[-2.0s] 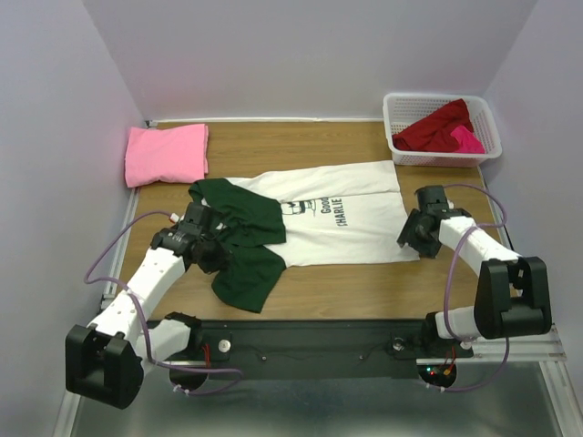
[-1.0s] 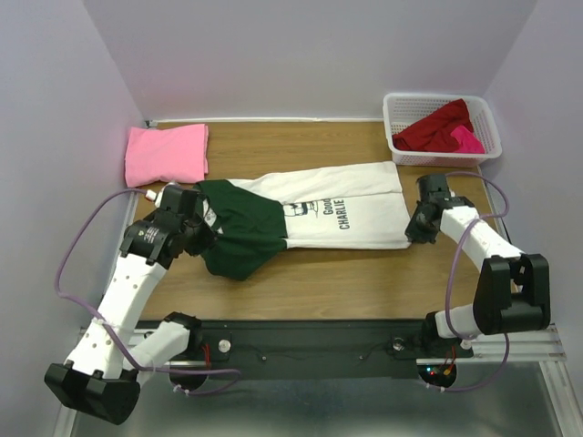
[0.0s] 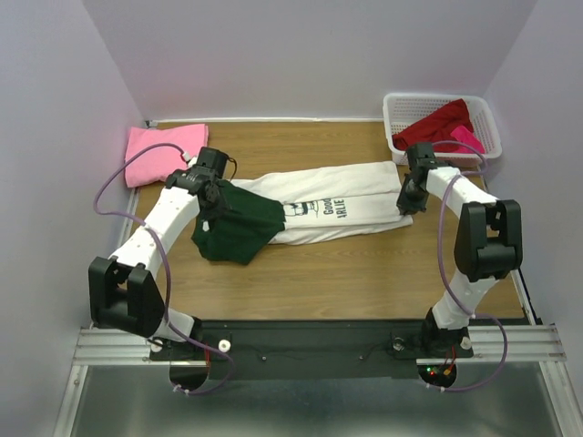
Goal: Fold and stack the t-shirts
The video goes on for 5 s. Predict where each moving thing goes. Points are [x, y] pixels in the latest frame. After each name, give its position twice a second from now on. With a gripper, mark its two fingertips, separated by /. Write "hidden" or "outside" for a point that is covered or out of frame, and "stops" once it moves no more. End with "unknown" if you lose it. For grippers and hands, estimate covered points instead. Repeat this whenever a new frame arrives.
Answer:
robot's left gripper: [216, 217]/[216, 217] [222, 203]/[222, 203] [223, 178]/[249, 173] [175, 204]/[200, 188] [170, 227]/[193, 209] [169, 222]/[192, 204] [172, 223]/[195, 206] [179, 225]/[201, 209] [192, 224]/[214, 212] [203, 237]/[225, 227] [209, 234]/[231, 224]
robot's right gripper: [405, 214]/[405, 214] [398, 209]/[414, 214] [376, 189]/[395, 193] [272, 216]/[286, 205] [229, 238]/[238, 227] [241, 228]/[241, 228] [261, 194]/[261, 194] [288, 176]/[288, 176] [289, 166]/[303, 164] [388, 195]/[399, 197] [384, 222]/[389, 222]

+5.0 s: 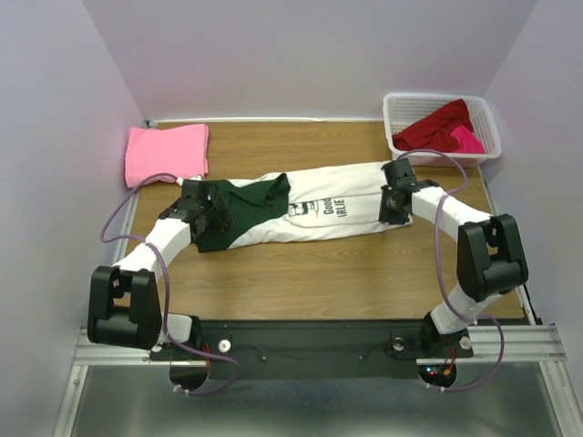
robot's left gripper: [208, 234]/[231, 224] [209, 235]/[232, 225] [202, 241]/[225, 230] [188, 255]/[209, 240] [190, 253]/[207, 241] [192, 251]/[204, 243] [194, 253]/[210, 241] [197, 251]/[206, 245] [202, 244]/[202, 244] [197, 247]/[197, 247] [187, 254]/[199, 245]
robot's right gripper: [384, 221]/[389, 222] [380, 208]/[385, 209] [379, 190]/[388, 192] [405, 212]/[421, 223] [397, 216]/[411, 229] [399, 214]/[410, 225] [400, 212]/[410, 223] [401, 212]/[410, 223] [409, 222]/[409, 222] [416, 234]/[416, 234] [413, 233]/[423, 243]

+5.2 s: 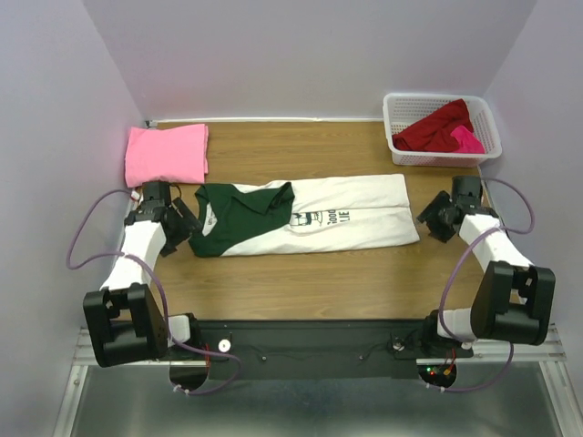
robot's left gripper: [176, 248]/[197, 232] [238, 215]/[261, 206] [258, 211]/[279, 202] [259, 187]/[279, 178] [245, 190]/[266, 182] [224, 204]/[246, 198] [221, 220]/[242, 215] stops
robot's right gripper: [414, 220]/[426, 231] [383, 200]/[402, 209] [380, 206]/[399, 214] [379, 206]/[398, 214] [372, 207]/[391, 213] [349, 206]/[360, 208] [391, 206]/[403, 209] [402, 207]/[416, 209] [401, 214]/[412, 214] [397, 215]/[407, 214] [404, 212]/[404, 212]

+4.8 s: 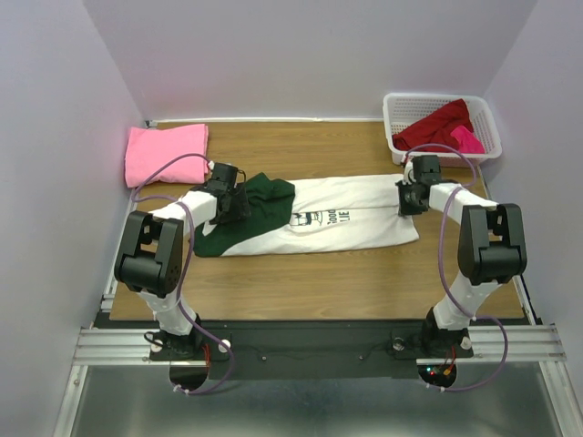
robot's left gripper: [224, 220]/[244, 216] [221, 219]/[241, 213] [214, 212]/[238, 203] [206, 222]/[231, 212] [202, 242]/[225, 232] [201, 245]/[223, 233] [193, 243]/[216, 231] [229, 195]/[247, 189] [236, 204]/[249, 199] [216, 197]/[237, 187] [222, 163]/[246, 160]
robot's right gripper: [402, 213]/[402, 213] [413, 212]/[413, 212] [399, 206]/[409, 208] [295, 198]/[306, 197] [285, 215]/[287, 215] [286, 208]/[286, 208] [289, 202]/[295, 200] [334, 205]/[343, 205] [364, 235]/[373, 236] [369, 245]/[378, 245] [333, 180]/[341, 180]

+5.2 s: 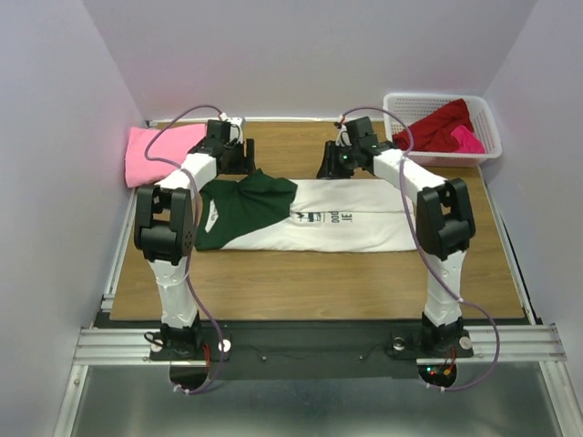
robot's left gripper: [235, 170]/[254, 170] [251, 164]/[264, 167] [254, 169]/[265, 171] [260, 172]/[260, 172] [252, 168]/[252, 168] [249, 163]/[249, 163] [246, 156]/[246, 156] [242, 175]/[242, 175] [237, 181]/[237, 181] [238, 166]/[238, 166] [238, 183]/[238, 183]
robot's right gripper: [315, 178]/[322, 178] [293, 180]/[300, 180] [290, 185]/[296, 186] [287, 187]/[290, 187] [292, 186]/[292, 186] [290, 173]/[290, 173] [290, 181]/[290, 181] [292, 182]/[292, 182] [290, 196]/[290, 196] [291, 177]/[291, 177] [294, 189]/[294, 189]

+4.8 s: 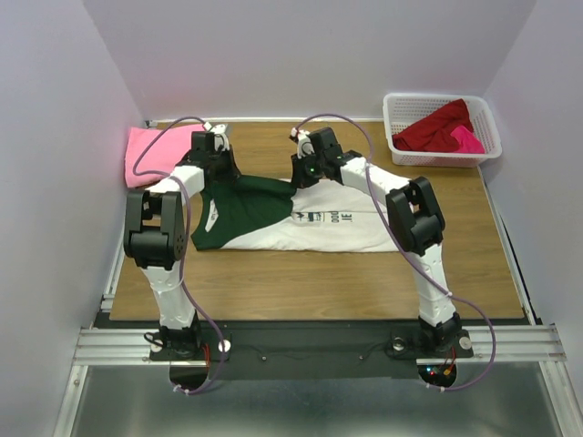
robot's left gripper: [239, 174]/[239, 174] [237, 185]/[237, 185] [227, 201]/[240, 197] [222, 195]/[245, 187] [210, 209]/[235, 200] [211, 212]/[236, 204] [211, 215]/[236, 206] [213, 216]/[237, 207] [226, 214]/[246, 205] [243, 205]/[254, 200] [242, 208]/[250, 205]
robot's right gripper: [293, 184]/[293, 184] [292, 193]/[292, 193] [295, 204]/[297, 202] [284, 201]/[297, 192] [274, 203]/[285, 195] [272, 212]/[281, 205] [269, 222]/[276, 212] [272, 235]/[279, 224] [272, 230]/[280, 219] [294, 185]/[303, 183] [288, 203]/[294, 203]

